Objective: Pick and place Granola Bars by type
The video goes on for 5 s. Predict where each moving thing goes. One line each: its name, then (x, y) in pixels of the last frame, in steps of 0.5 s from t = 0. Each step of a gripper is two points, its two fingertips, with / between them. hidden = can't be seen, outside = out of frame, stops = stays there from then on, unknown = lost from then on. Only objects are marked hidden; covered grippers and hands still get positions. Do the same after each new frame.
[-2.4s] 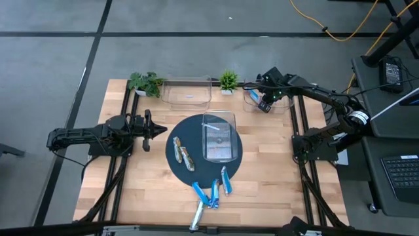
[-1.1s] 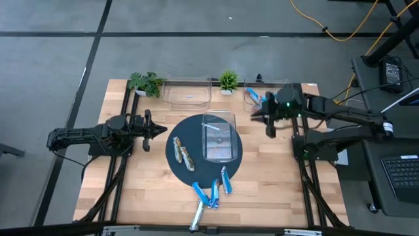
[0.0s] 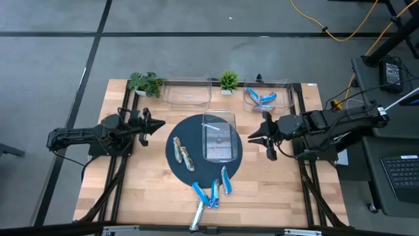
green-brown wrapped granola bar: (177, 149) (177, 149) (177, 149) (177, 149) (177, 149) (177, 150) (179, 150) (179, 144) (181, 138) (181, 123) (180, 95)
robot's left gripper: (166, 122)/(166, 123) (163, 129)/(163, 129) (170, 126)/(170, 128) (172, 127)/(175, 133) (175, 131)/(179, 138) (177, 139)/(181, 144) (178, 140)/(181, 144) (178, 138)/(178, 139) (178, 128)/(178, 128) (180, 116)/(180, 116) (175, 83)/(175, 83)
robot's right gripper: (249, 142)/(248, 139) (248, 141)/(248, 137) (245, 133)/(245, 129) (245, 121)/(245, 117) (245, 115)/(245, 112) (245, 112)/(245, 109) stops

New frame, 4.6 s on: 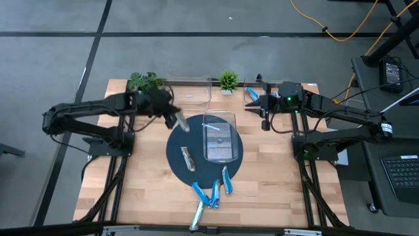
green-brown wrapped granola bar: (181, 120) (179, 89) (188, 77) (189, 83) (189, 89) (189, 94) stops
robot's left gripper: (179, 108)/(179, 108) (176, 78)/(176, 78) (182, 64)/(182, 65) (177, 72)/(177, 72) (182, 77)/(182, 77) (180, 85)/(180, 85) (181, 86)/(182, 87) (188, 71)/(192, 76) (183, 92)/(184, 98) (175, 120)/(174, 127) (173, 140)/(169, 146)

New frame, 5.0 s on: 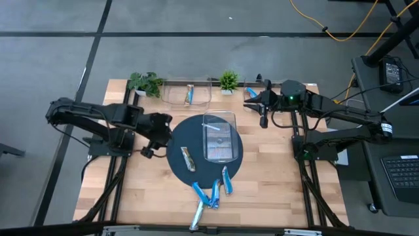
green-brown wrapped granola bar: (188, 159) (188, 159) (188, 159) (188, 158) (188, 151) (187, 129) (186, 108) (187, 82) (191, 80) (188, 85) (187, 89)
robot's left gripper: (173, 140)/(169, 146) (182, 141)/(179, 147) (186, 145)/(182, 154) (186, 147)/(183, 153) (181, 148)/(181, 149) (176, 124)/(176, 124) (175, 108)/(175, 108) (170, 79)/(170, 79) (179, 79)/(179, 80) (180, 83)/(180, 83) (181, 86)/(181, 86)

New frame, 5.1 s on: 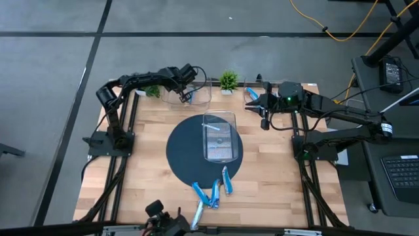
robot's left gripper: (180, 86)/(180, 86) (176, 93)/(177, 94) (176, 86)/(178, 91) (180, 84)/(183, 90) (174, 82)/(177, 86) (167, 92)/(171, 96) (168, 95)/(171, 99) (169, 99)/(172, 104) stops
robot's right gripper: (246, 108)/(246, 105) (246, 108)/(246, 105) (246, 108)/(246, 105) (246, 108)/(246, 105) (250, 130)/(249, 127) (254, 149)/(252, 146) (249, 171)/(243, 162) (235, 183)/(228, 175) (233, 187)/(225, 180) (235, 185)/(227, 181) (232, 185)/(230, 184)

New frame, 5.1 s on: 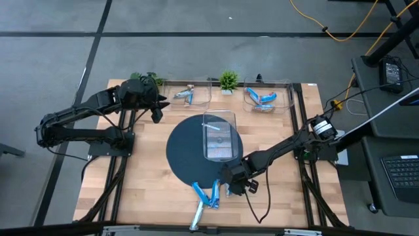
blue wrapped granola bar: (227, 183) (228, 177) (230, 185) (234, 184) hidden hidden hidden (257, 131) (263, 109) (269, 95) (272, 97)
robot's left gripper: (167, 99)/(169, 103) (167, 98)/(169, 103) (167, 98)/(169, 103) (167, 98)/(169, 103) (167, 98)/(169, 103) (167, 98)/(169, 103) (167, 98)/(169, 103) (166, 96)/(168, 101) (164, 94)/(167, 97) (162, 91)/(166, 94) (161, 90)/(165, 93)
robot's right gripper: (231, 185)/(231, 185) (232, 178)/(232, 178) (236, 177)/(236, 177) (239, 184)/(234, 179) (239, 185)/(232, 179) (240, 180)/(240, 179) (251, 169)/(251, 168) (253, 149)/(253, 148) (266, 101)/(266, 100) (271, 82)/(271, 81) (276, 94)/(276, 93)

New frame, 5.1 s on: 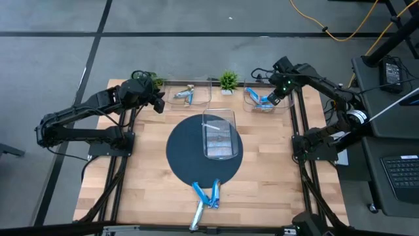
robot's left gripper: (160, 90)/(164, 93) (162, 90)/(166, 93) (167, 95)/(171, 98) (169, 97)/(173, 101) (180, 105)/(181, 110) (183, 133)/(181, 139) (189, 160)/(187, 166) (207, 171)/(205, 178) (198, 185)/(195, 195) (199, 185)/(195, 195) (201, 181)/(198, 190)
robot's right gripper: (276, 96)/(277, 96) (276, 96)/(276, 96) (275, 98)/(275, 98) (273, 98)/(275, 97) (265, 99)/(268, 96) (255, 109)/(256, 104) (253, 124)/(252, 119) (255, 128)/(253, 123) stops

